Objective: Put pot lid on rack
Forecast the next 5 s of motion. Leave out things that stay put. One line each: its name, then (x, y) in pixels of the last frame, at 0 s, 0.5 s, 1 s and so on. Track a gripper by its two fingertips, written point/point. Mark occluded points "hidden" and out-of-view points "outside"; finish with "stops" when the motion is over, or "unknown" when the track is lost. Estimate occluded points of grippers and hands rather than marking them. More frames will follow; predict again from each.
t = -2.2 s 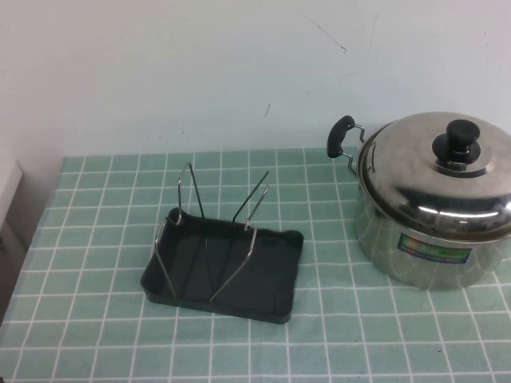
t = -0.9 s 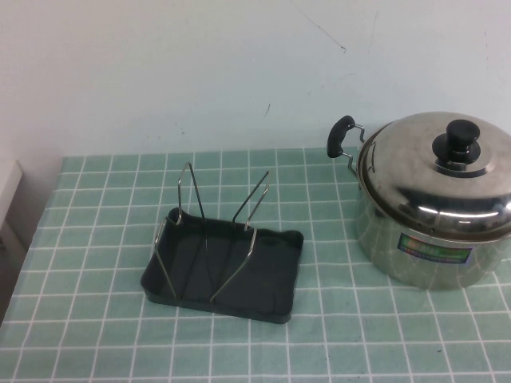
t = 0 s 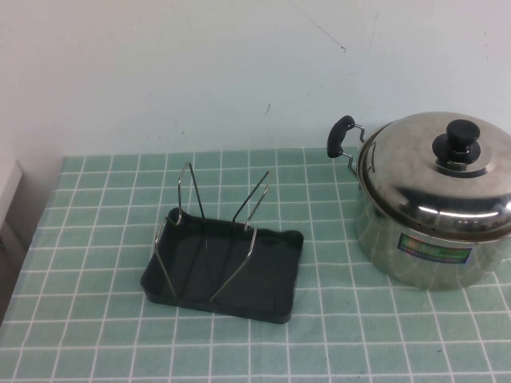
steel pot lid with black knob: (446, 173) (446, 173) (446, 173) (446, 173) (446, 173) (446, 173) (448, 130) (332, 166) (233, 224) (197, 259) (158, 295)
robot's left gripper: outside outside outside outside outside outside (32, 190)/(32, 190) (117, 247)/(83, 223) (121, 252)/(86, 222) (120, 252)/(109, 245) (132, 261)/(131, 260)
robot's right gripper: outside outside outside (509, 91)/outside (452, 138)/(496, 117) (444, 142)/(468, 128) (467, 98)/(495, 82) (378, 114)/(398, 73) (258, 222)/(276, 159) (227, 199)/(244, 144) (221, 207)/(241, 122)

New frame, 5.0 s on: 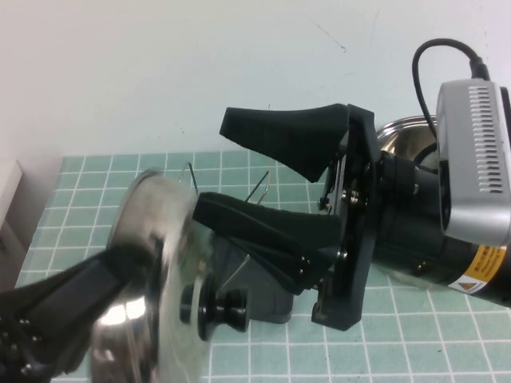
steel pot lid with black knob: (158, 295) (147, 188) (176, 139) (197, 160) (203, 184) (210, 208) stops
robot's left gripper: (132, 261)/(131, 260) (93, 107)/(92, 106) (174, 62)/(174, 60) (240, 110)/(240, 110) (238, 144)/(238, 143) (232, 137)/(253, 127) outside outside (53, 166)/(54, 166) (123, 293)/(123, 294) (125, 304)/(125, 305)
robot's right gripper: (221, 207)/(241, 122) (345, 71)/outside outside outside outside outside outside outside outside outside outside

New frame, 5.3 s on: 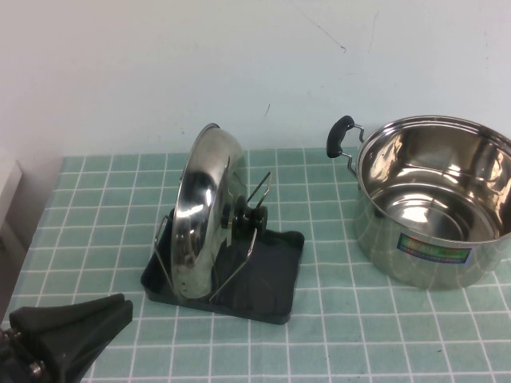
robot's left gripper: (125, 304)/(125, 304) outside outside outside outside outside outside outside stops

